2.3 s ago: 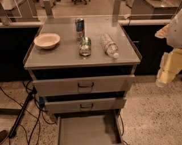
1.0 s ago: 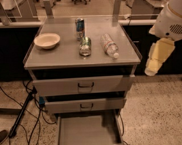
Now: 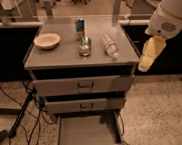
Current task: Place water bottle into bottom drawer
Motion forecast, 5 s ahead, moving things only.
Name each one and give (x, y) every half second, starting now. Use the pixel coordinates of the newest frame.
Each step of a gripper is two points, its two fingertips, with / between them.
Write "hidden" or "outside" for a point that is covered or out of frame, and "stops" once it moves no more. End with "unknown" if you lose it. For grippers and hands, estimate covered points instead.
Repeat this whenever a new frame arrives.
robot gripper with yellow fingers: (142, 69)/(145, 32) (134, 65)/(139, 34) (127, 61)/(133, 34) (123, 59)/(130, 34) (119, 57)/(127, 34) (115, 56)/(124, 34) (113, 56)/(121, 35) (111, 55)/(120, 35) (111, 54)/(119, 36) (110, 54)/(118, 37) (109, 54)/(118, 37)

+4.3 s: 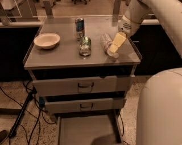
robot gripper with yellow fingers: (110, 54)/(118, 37) (109, 54)/(118, 37) (107, 53)/(116, 37) (105, 51)/(115, 37) (104, 50)/(114, 37) (103, 50)/(113, 38) (101, 51)/(112, 39) (100, 52)/(111, 41) (102, 53)/(109, 44) (104, 53)/(108, 46) (104, 53)/(108, 46)

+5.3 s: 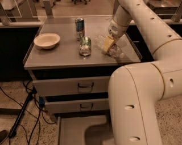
clear plastic water bottle: (109, 47) (110, 45) (112, 43) (115, 48) (116, 57) (114, 64) (111, 74) (111, 83) (111, 90) (108, 98) (105, 104)
robot gripper with yellow fingers: (104, 53)/(108, 46) (105, 51)/(109, 45) (106, 49)/(111, 43) (109, 54)/(114, 47) (111, 63)/(115, 56) (109, 70)/(113, 63) (105, 80)/(111, 73) (105, 89)/(110, 82) (105, 96)/(110, 89) (102, 104)/(108, 97) (100, 110)/(105, 104)

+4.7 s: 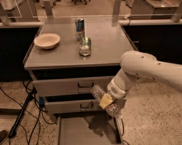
clear plastic water bottle: (106, 101) (104, 106) (100, 110) (97, 114) (96, 117) (94, 121) (92, 125) (91, 128) (90, 130) (89, 131) (88, 132)
robot gripper with yellow fingers: (101, 107)/(106, 101) (99, 111)/(104, 106) (95, 116)/(101, 110) (92, 119)/(97, 114) (91, 121)/(97, 116) (89, 125)/(95, 121) (87, 129)/(93, 125) (86, 132)/(91, 128) (85, 134)/(90, 130) (84, 135)/(89, 131) (83, 136)/(89, 132)

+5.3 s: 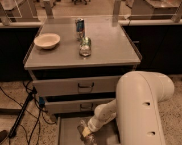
clear plastic water bottle: (88, 133) (86, 133) (84, 132) (83, 133) (82, 135) (81, 134) (80, 133) (81, 135) (82, 136) (82, 135) (81, 133)
robot gripper with yellow fingers: (83, 136)/(88, 132) (82, 136)/(87, 132) (79, 135)/(84, 132) (79, 136)/(84, 133) (77, 139)/(82, 135) (77, 138)/(82, 135) (76, 137)/(81, 133) (77, 138)/(82, 135) (78, 139)/(83, 136) (77, 138)/(82, 135) (77, 137)/(82, 134)

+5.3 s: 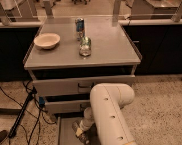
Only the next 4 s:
clear plastic water bottle: (80, 133) (81, 134) (80, 134) (79, 135) (78, 135) (78, 135) (78, 135) (78, 135) (76, 135)
robot gripper with yellow fingers: (77, 137)/(81, 133) (77, 138)/(81, 134) (76, 138)/(81, 134) (75, 138)/(80, 134) (75, 139)/(79, 135) (74, 139)/(79, 135) (74, 139)/(79, 135) (73, 139)/(79, 134) (69, 142)/(81, 131)

